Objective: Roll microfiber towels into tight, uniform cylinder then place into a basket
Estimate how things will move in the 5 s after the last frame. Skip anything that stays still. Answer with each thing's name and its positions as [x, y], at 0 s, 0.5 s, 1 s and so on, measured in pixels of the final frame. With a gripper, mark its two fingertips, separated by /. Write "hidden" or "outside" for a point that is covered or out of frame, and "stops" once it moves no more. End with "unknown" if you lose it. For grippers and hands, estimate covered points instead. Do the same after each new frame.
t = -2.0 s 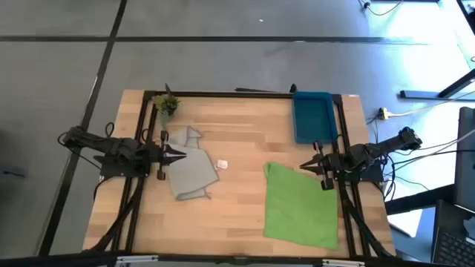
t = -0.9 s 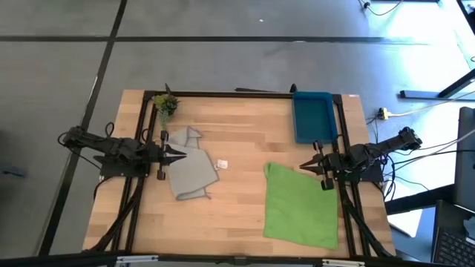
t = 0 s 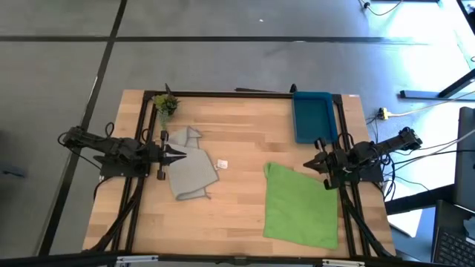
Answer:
robot's right gripper: [303, 165]/[303, 165] [309, 158]/[309, 158] [319, 164]/[319, 164] [321, 163]/[321, 163] [316, 166]/[316, 166] [300, 164]/[300, 164] [273, 166]/[273, 164] [254, 175]/[252, 167] [232, 182]/[229, 175] [217, 188]/[214, 181] [216, 178]/[214, 172]

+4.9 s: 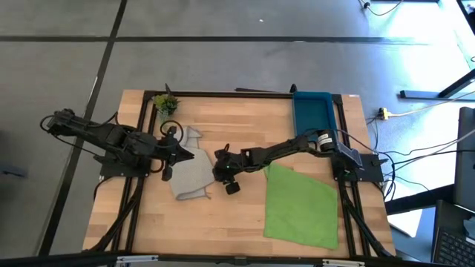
gray microfiber towel: [190, 165] [190, 165] [191, 165] [201, 163] [209, 161] stops
robot's left gripper: [194, 156]/[194, 158] [194, 156]/[194, 158] [194, 156]/[194, 158] [194, 155]/[194, 156] [203, 160]/[203, 162] [216, 168]/[216, 169] [221, 161]/[221, 166] [228, 159]/[228, 164] stops
robot's right gripper: [215, 179]/[213, 173] [219, 180]/[217, 173] [219, 176]/[219, 176] [229, 163]/[229, 163] [236, 152]/[236, 152] [235, 160]/[235, 160] [234, 160]/[234, 160] stops

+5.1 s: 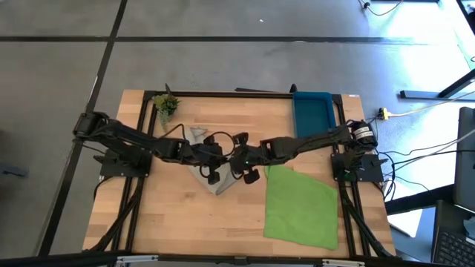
gray microfiber towel: [210, 161] [209, 161] [208, 162] [208, 162] [208, 162] [208, 162] [212, 159] [220, 142] [228, 126] [233, 111] [233, 97]
robot's left gripper: [229, 161]/[229, 161] [219, 161]/[219, 161] [212, 167]/[212, 167] [211, 167]/[211, 167] [208, 166]/[208, 166] [206, 171]/[206, 171] [206, 157]/[206, 157] [204, 124]/[204, 124] [194, 95]/[194, 95] [198, 85]/[198, 85] [192, 71]/[192, 71]
robot's right gripper: [233, 159]/[232, 154] [237, 162]/[236, 153] [239, 178]/[237, 170] [241, 182]/[239, 174] [240, 179]/[239, 173] [239, 175]/[239, 175] [244, 164]/[244, 164] [259, 126]/[259, 126] [266, 102]/[266, 102] [270, 90]/[270, 89] [273, 73]/[273, 73]

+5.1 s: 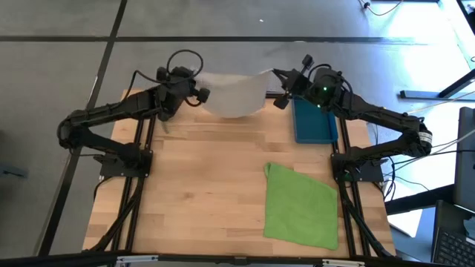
gray microfiber towel: [233, 94] [237, 99] [237, 100] [239, 103] [237, 96] [235, 109] [232, 133] [229, 145] [227, 151] [225, 153] [224, 155]
robot's left gripper: [195, 71]/[195, 71] [203, 73]/[203, 73] [205, 76]/[205, 76] [211, 84]/[211, 84] [203, 62]/[203, 62] [205, 96]/[205, 96] [203, 139]/[203, 139] [196, 173]/[196, 173] [194, 181]/[194, 181] stops
robot's right gripper: [273, 70]/[273, 70] [274, 69]/[274, 69] [274, 70]/[274, 70] [273, 80]/[273, 80] [271, 67]/[271, 67] [269, 98]/[269, 98] [267, 141]/[267, 141] [270, 171]/[270, 171] [268, 180]/[268, 180] [265, 184]/[265, 182] [265, 185]/[264, 180]

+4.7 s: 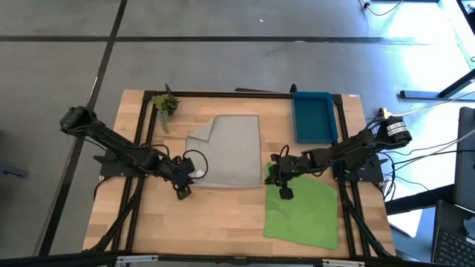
robot's left gripper: [193, 183]/[193, 183] [192, 182]/[193, 186] [192, 179]/[193, 182] [198, 157]/[200, 160] [202, 144]/[204, 147] [203, 136]/[205, 139] [201, 131]/[203, 134] [204, 137]/[205, 141] [203, 134]/[204, 138] [203, 136]/[204, 136] [199, 123]/[199, 123]
robot's right gripper: [265, 184]/[265, 182] [265, 186]/[264, 180] [261, 180]/[260, 174] [255, 176]/[254, 170] [248, 173]/[248, 167] stops

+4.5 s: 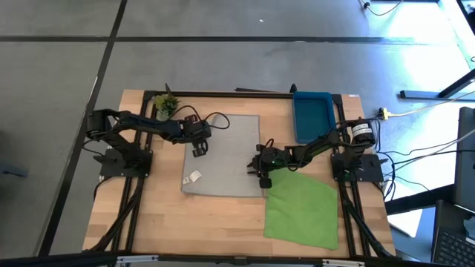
robot's left gripper: [203, 136]/[204, 136] [199, 123]/[199, 123] [197, 121]/[197, 121] [196, 116]/[198, 119] [202, 139]/[204, 143] [197, 180]/[198, 184] [190, 191]/[191, 195] [187, 193]/[188, 197] [184, 189]/[185, 193] stops
robot's right gripper: [248, 173]/[248, 167] [248, 173]/[248, 167] [248, 173]/[248, 167] [248, 172]/[248, 166] [253, 170]/[252, 164] [260, 185]/[257, 179] [261, 189]/[258, 183] [261, 189]/[258, 183] [261, 189]/[258, 183] [261, 189]/[258, 183] [263, 195]/[260, 189]

